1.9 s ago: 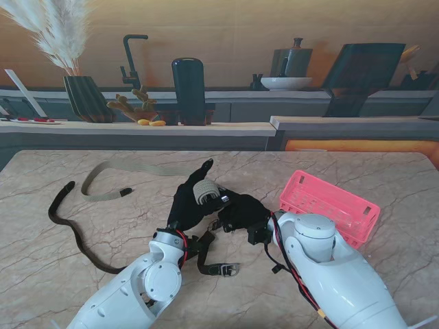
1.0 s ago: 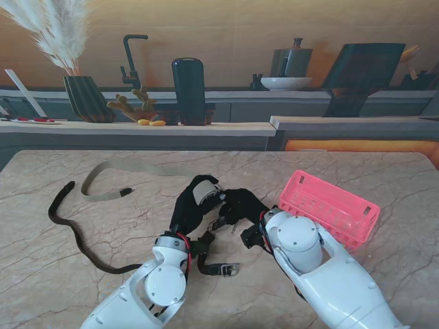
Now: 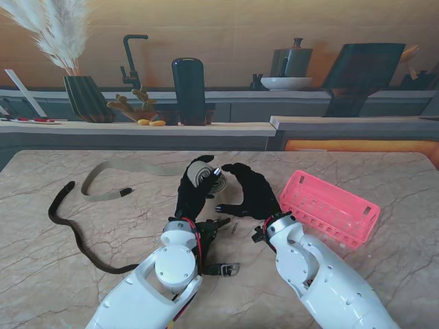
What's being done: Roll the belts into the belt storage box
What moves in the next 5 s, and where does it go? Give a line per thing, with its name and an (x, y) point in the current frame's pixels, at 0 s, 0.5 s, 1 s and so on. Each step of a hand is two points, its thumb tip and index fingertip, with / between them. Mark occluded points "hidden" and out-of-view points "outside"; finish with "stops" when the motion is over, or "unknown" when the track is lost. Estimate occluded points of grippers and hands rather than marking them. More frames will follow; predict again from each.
rolled grey belt: (206, 178) (212, 177) (216, 177) (222, 175) (244, 169) (275, 170) (299, 177) (306, 185) (306, 197) (305, 203) (304, 199)
left robot hand: (219, 170)/(213, 157) (224, 167)/(218, 155) (228, 166)/(221, 155) (231, 168)/(219, 161) (231, 173)/(213, 163) (216, 176)/(206, 158) (200, 178)/(190, 160) (196, 180)/(187, 162) stops
right robot hand: (217, 208)/(222, 167) (217, 201)/(221, 161) (218, 196)/(221, 161) (224, 192)/(226, 162) (239, 185)/(247, 156) (267, 185)/(279, 158) (294, 192)/(306, 168) (300, 200)/(314, 179) (303, 210)/(314, 190) (303, 215)/(312, 196) (299, 212)/(311, 192)

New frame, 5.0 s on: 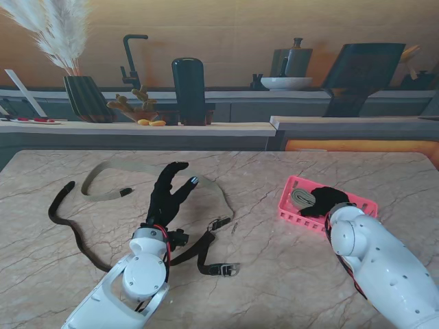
left robot hand: (196, 179)/(188, 164) (195, 178)/(187, 164) (195, 178)/(187, 164) (194, 178)/(186, 164) (194, 178)/(186, 164) (193, 177)/(186, 164) (193, 177)/(185, 164) (192, 176)/(185, 164) (191, 178)/(185, 165) (193, 183)/(189, 172) (191, 186)/(188, 175)
right robot hand: (299, 212)/(311, 192) (292, 210)/(307, 194) (290, 209)/(307, 195) (290, 208)/(308, 191) (289, 208)/(308, 192) (289, 207)/(308, 193) (290, 205)/(309, 192) (292, 204)/(309, 190) (287, 197)/(301, 184) (267, 204)/(272, 188) (246, 241)/(240, 221)

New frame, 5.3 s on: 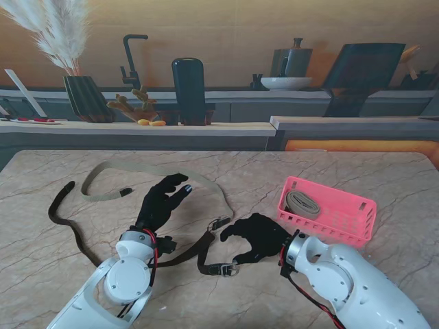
dark brown belt: (139, 245) (139, 245) (139, 245) (138, 244) (139, 239) (140, 237) (142, 235) (143, 234) (144, 232) stops
left robot hand: (190, 187)/(187, 178) (185, 186)/(182, 177) (182, 187)/(179, 178) (181, 187)/(179, 179) (182, 188)/(180, 180) (194, 202)/(193, 189) (210, 219)/(209, 201) (218, 226)/(218, 208) (221, 226)/(221, 210) (223, 226)/(223, 211) (221, 222)/(219, 206)
right robot hand: (234, 261)/(222, 239) (226, 269)/(219, 257) (224, 267)/(218, 260) (220, 264)/(216, 257) (229, 247)/(228, 240) (233, 235)/(231, 228) (236, 223)/(233, 217) (236, 215)/(234, 208) (235, 207)/(233, 200) (234, 201)/(233, 194) (229, 192)/(227, 185)

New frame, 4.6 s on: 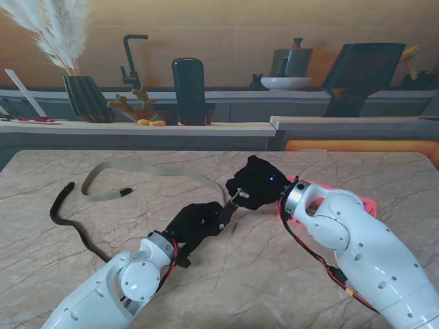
left robot hand: (223, 225)/(224, 210) (221, 221)/(218, 204) (218, 215)/(213, 198) (213, 208)/(206, 195) (212, 207)/(206, 195) (211, 204)/(207, 195) (209, 201)/(208, 194) (214, 202)/(211, 193) (211, 198)/(211, 188) (209, 198)/(208, 187) (210, 200)/(205, 189)
right robot hand: (234, 200)/(233, 193) (228, 189)/(225, 182) (223, 177)/(221, 167) (224, 195)/(216, 163) (216, 216)/(203, 173) (211, 218)/(203, 184) (207, 216)/(208, 193) (210, 212)/(211, 194) (212, 205)/(214, 190) (214, 197)/(215, 185) (213, 193)/(213, 181)

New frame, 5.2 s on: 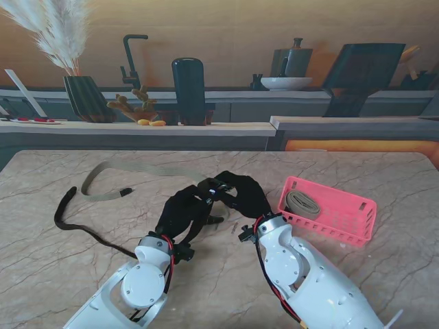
dark brown belt: (141, 224) (141, 225) (140, 226) (144, 222) (153, 218) (156, 218) (158, 219) (157, 222) (156, 225) (161, 234) (162, 233)
left robot hand: (211, 200)/(204, 191) (210, 203)/(204, 194) (209, 204)/(204, 195) (205, 203)/(200, 191) (212, 211)/(209, 197) (219, 217)/(217, 206) (215, 213)/(213, 204) (212, 207)/(212, 202) (210, 202)/(211, 201) (202, 195)/(205, 202) (210, 197)/(209, 204)
right robot hand: (212, 192)/(212, 180) (211, 202)/(206, 190) (211, 205)/(204, 194) (218, 199)/(213, 189) (229, 192)/(224, 182) (230, 190)/(225, 180) (231, 194)/(222, 182) (228, 198)/(218, 186) (227, 200)/(216, 190) (230, 205)/(222, 194) (232, 202)/(223, 191)

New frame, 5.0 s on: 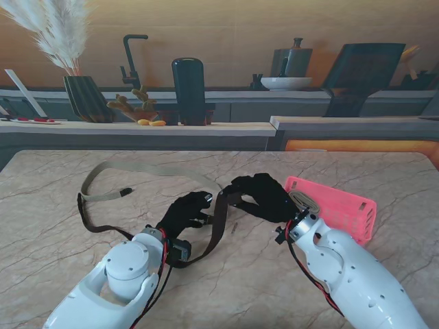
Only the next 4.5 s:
left robot hand: (210, 197)/(209, 204) (211, 191)/(221, 195) (224, 197)/(217, 184) (226, 210)/(216, 191) (225, 208)/(213, 193) (223, 199)/(214, 191) (224, 203)/(216, 190) (224, 204)/(219, 194) (219, 206)/(219, 194) (218, 205)/(219, 193)
right robot hand: (232, 202)/(223, 191) (224, 206)/(218, 186) (226, 199)/(208, 182) (220, 193)/(206, 184) (216, 195)/(203, 185) (220, 198)/(212, 183) (222, 204)/(218, 185) (223, 206)/(223, 190) stops

